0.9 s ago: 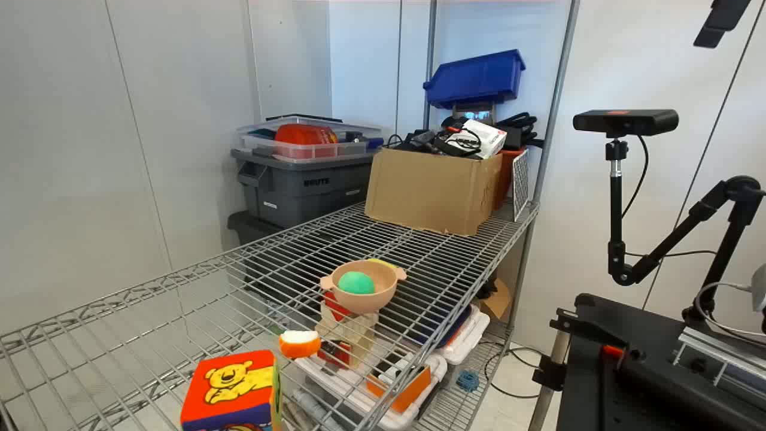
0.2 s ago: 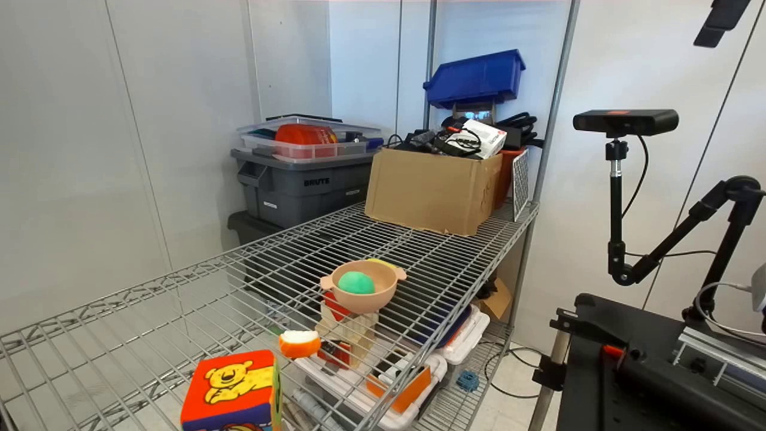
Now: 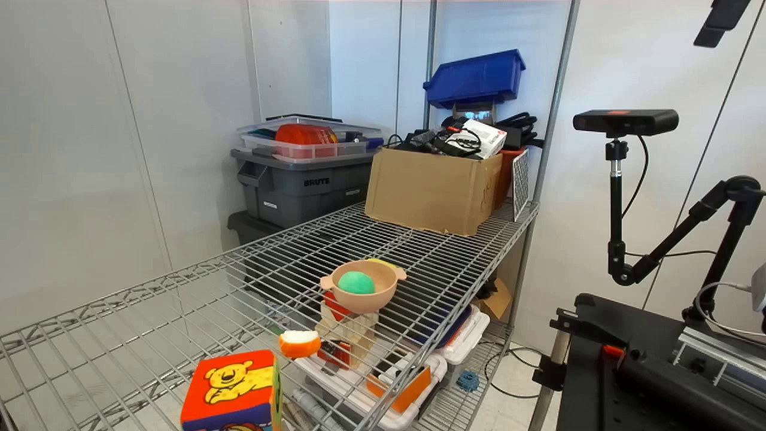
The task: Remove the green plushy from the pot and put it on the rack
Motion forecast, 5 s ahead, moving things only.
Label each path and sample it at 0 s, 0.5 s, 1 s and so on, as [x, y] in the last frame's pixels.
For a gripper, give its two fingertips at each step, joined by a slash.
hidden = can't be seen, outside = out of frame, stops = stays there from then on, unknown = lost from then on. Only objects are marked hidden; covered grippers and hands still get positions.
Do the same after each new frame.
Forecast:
green plushy: [356, 285] [356, 285] [356, 285] [356, 285] [356, 285] [356, 285] [355, 285] [354, 286] [347, 273] [332, 239] [316, 205]
gripper: [706, 45]/[719, 30] [684, 61]/[694, 52] [600, 107]/[595, 113] [503, 155]/[483, 163] [420, 191]/[390, 199] [382, 209]/[348, 216] [379, 251]/[346, 262] [370, 277]/[335, 290] [361, 280]/[342, 287] [348, 274]/[342, 276] [313, 205]/[306, 205]

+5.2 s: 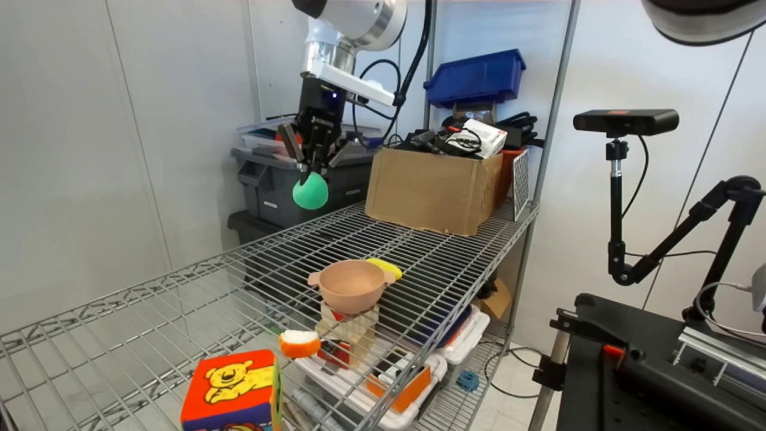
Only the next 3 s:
green plushy: [310, 192] [311, 204] [312, 224] [329, 240] [345, 251] [350, 255] [351, 255]
gripper: [315, 188]/[307, 187] [317, 201]/[310, 200] [318, 219]/[311, 217] [335, 236]/[329, 234] [352, 248]/[345, 248] [367, 251]/[340, 249] [372, 247]/[335, 244]

